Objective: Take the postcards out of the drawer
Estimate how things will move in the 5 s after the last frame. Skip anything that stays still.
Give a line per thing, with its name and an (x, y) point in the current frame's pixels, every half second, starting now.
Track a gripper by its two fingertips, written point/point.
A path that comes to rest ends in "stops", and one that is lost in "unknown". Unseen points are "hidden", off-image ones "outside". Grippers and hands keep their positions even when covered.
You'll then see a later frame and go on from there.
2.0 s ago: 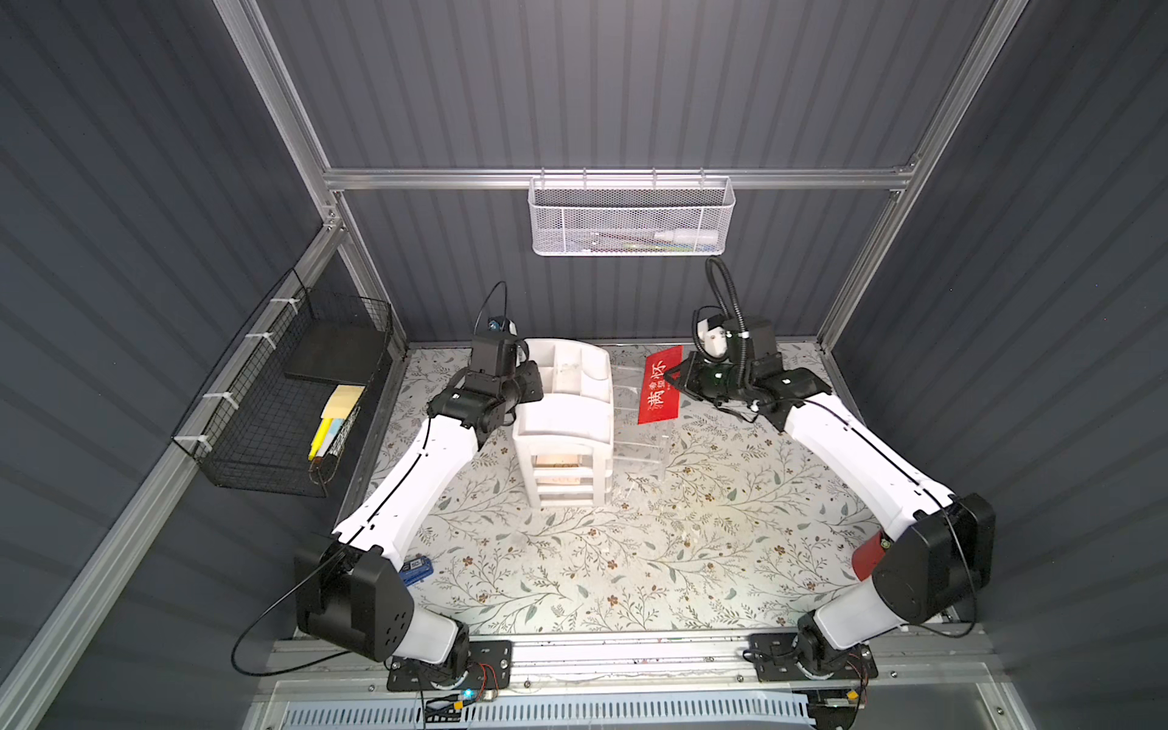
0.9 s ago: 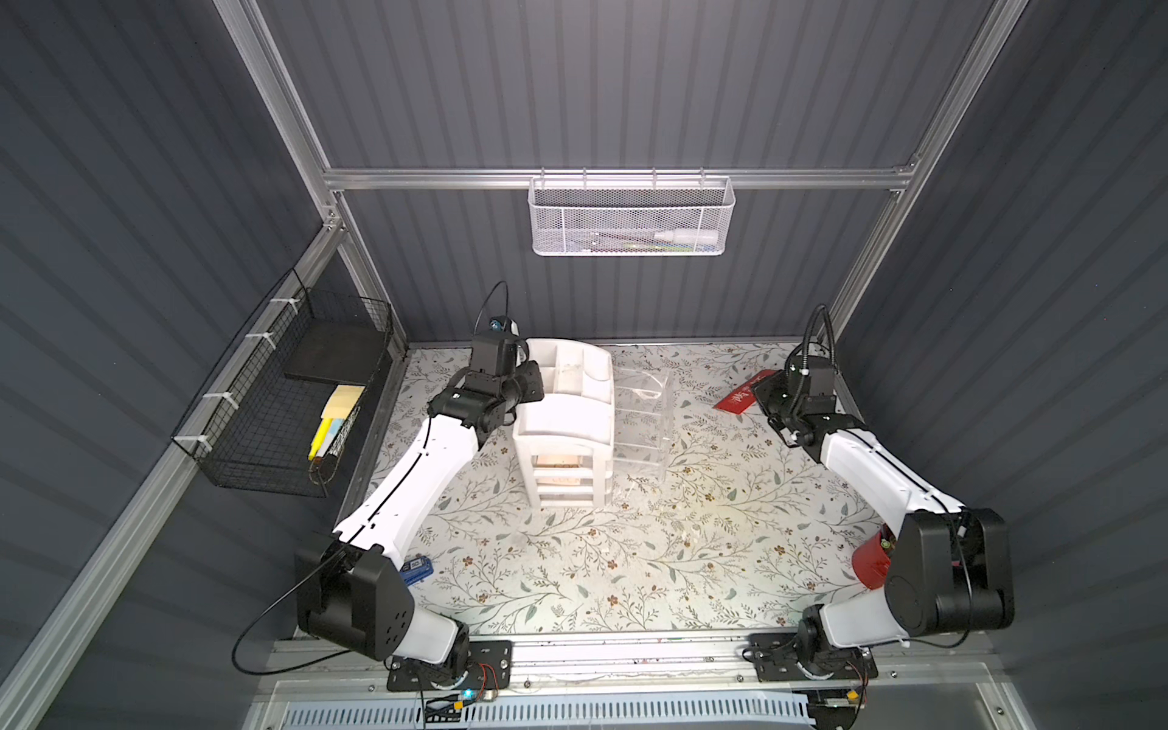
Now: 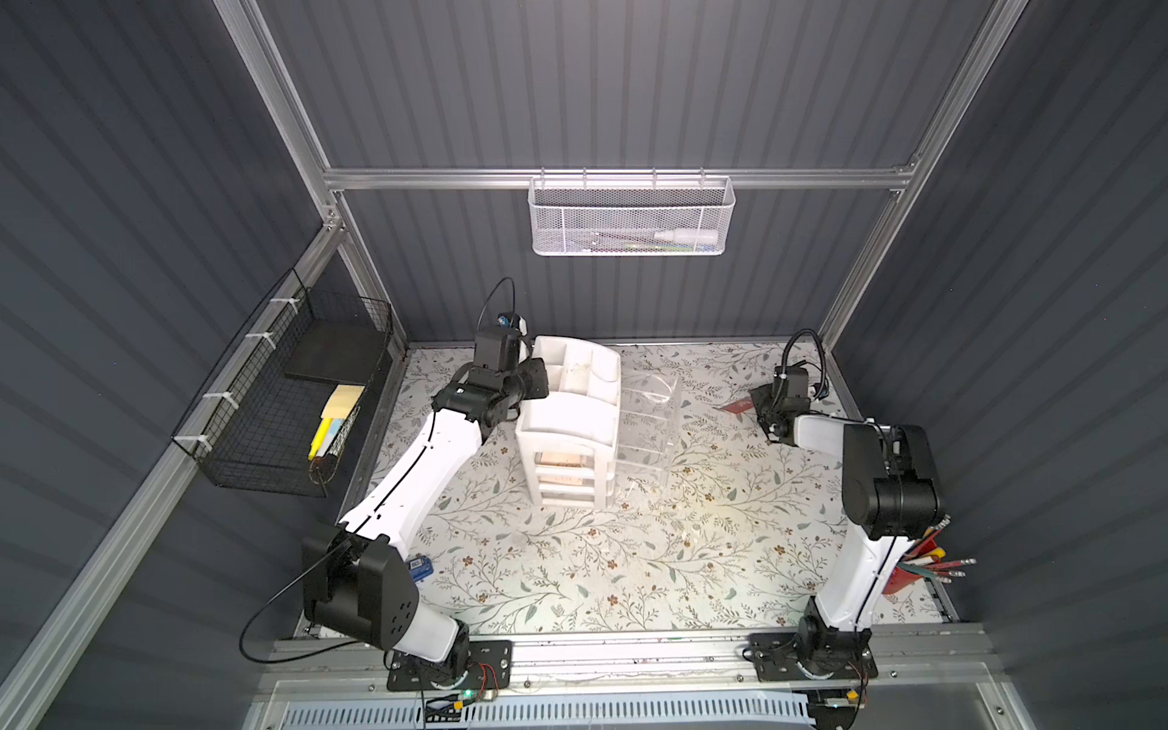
robot's right gripper: (762, 398)/(762, 399) (767, 395)/(767, 396) (763, 399)/(764, 408) (761, 397)/(761, 413) (757, 393)/(757, 415) (755, 394)/(755, 422) (754, 384)/(760, 411) (726, 399)/(736, 419) (706, 405)/(715, 415) (683, 417)/(690, 423) (668, 409)/(675, 415)

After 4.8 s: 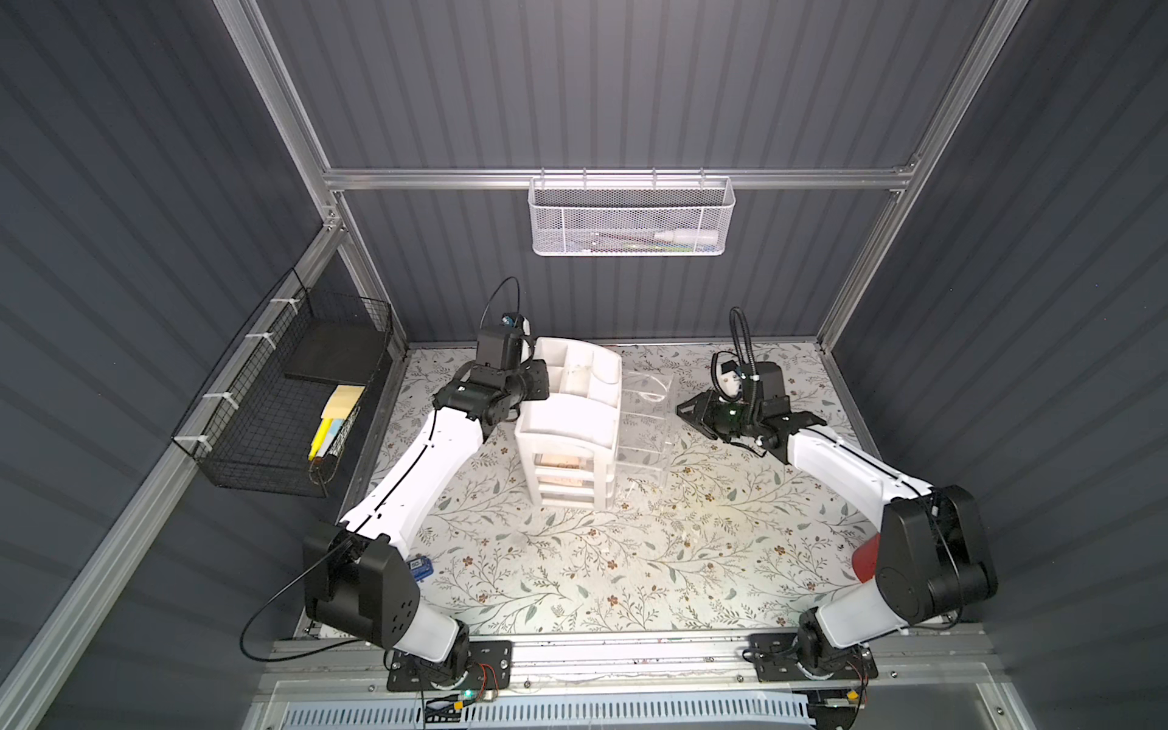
clear plastic drawer: (641, 418) (622, 416) (604, 414) (585, 413) stops
robot's right gripper: (674, 410)/(681, 416) (658, 408)/(666, 414) (643, 414)/(650, 419) (624, 421)/(631, 426) (619, 417)/(626, 422) (623, 424)/(633, 431) (628, 429)/(638, 439) (623, 425)/(630, 438) (620, 424)/(626, 438) (616, 426)/(621, 441) (614, 425)/(616, 440)

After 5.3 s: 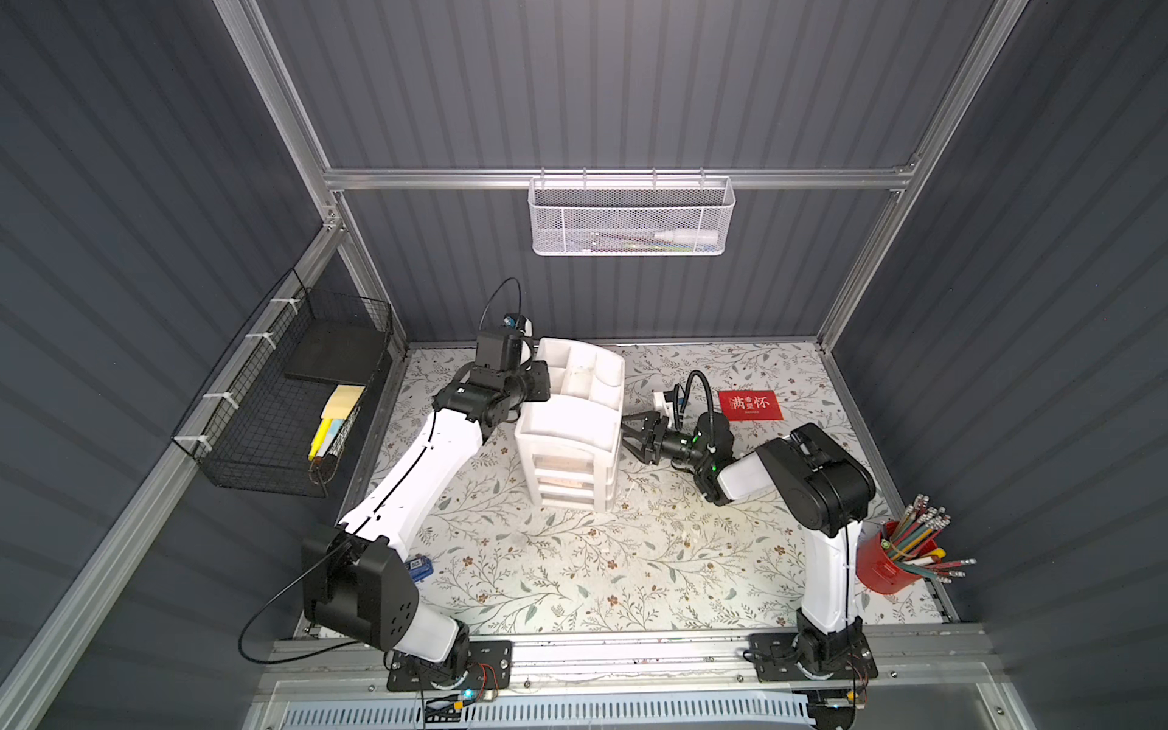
clear plastic drawer: (580, 440) (580, 440) (580, 440) (582, 440) (587, 440) (588, 440) (588, 440) (588, 440) (588, 440) (590, 440) (604, 442)
beige postcard: (566, 447) (566, 447) (566, 447) (567, 448) (571, 450) (571, 451) (571, 451) (571, 451) (571, 451) (574, 452) (588, 456)
robot's right gripper: (614, 422)/(615, 437) (615, 424)/(615, 437) (619, 425)/(619, 438) (623, 425)/(623, 439) (640, 418)/(639, 431) (632, 428)/(633, 441) (626, 428)/(627, 441) (624, 431)/(624, 441) (624, 432)/(624, 440) (627, 432)/(627, 439) (641, 432)/(641, 440)

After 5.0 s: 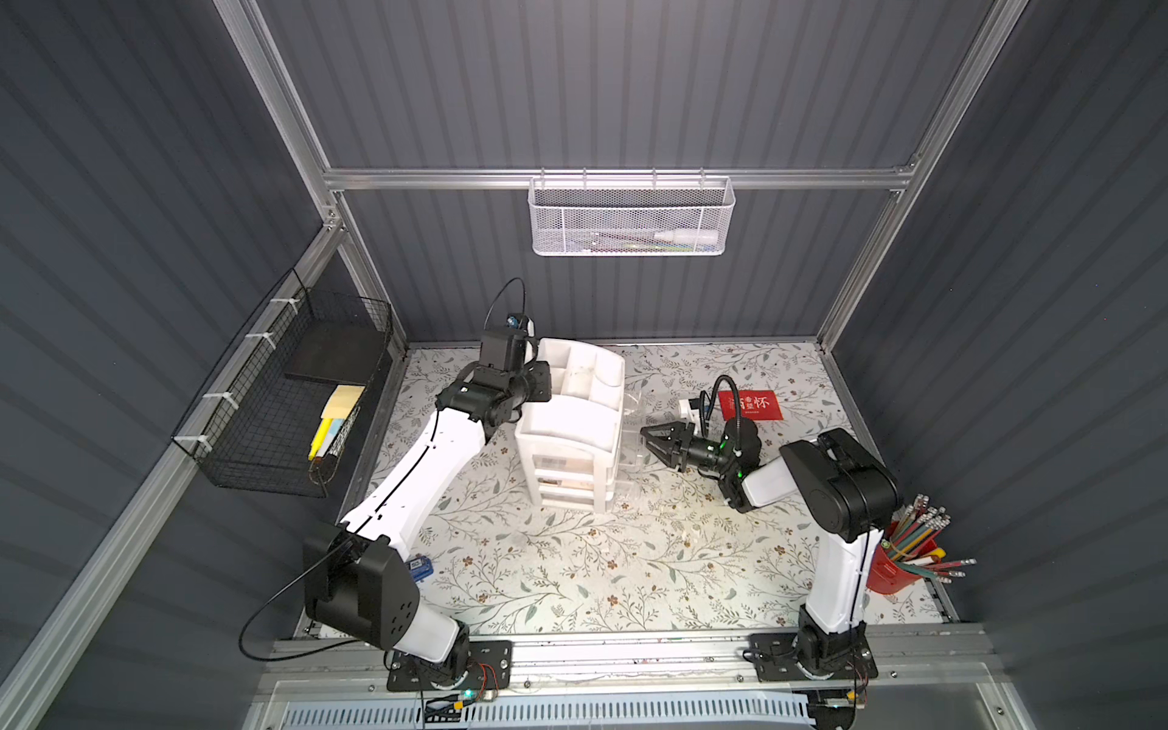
clear plastic drawer: (604, 442) (615, 443) (624, 444) stops
beige postcard: (588, 456) (599, 458) (606, 460) stops
robot's right gripper: (641, 432)/(641, 440) (653, 434)/(653, 442) (659, 433)/(659, 442) (664, 434)/(665, 442) (664, 434)/(665, 442) (664, 433)/(666, 443) (669, 434)/(674, 445) (669, 414)/(682, 425) (644, 427)/(664, 435) (625, 437)/(648, 444) (621, 449)/(644, 456)

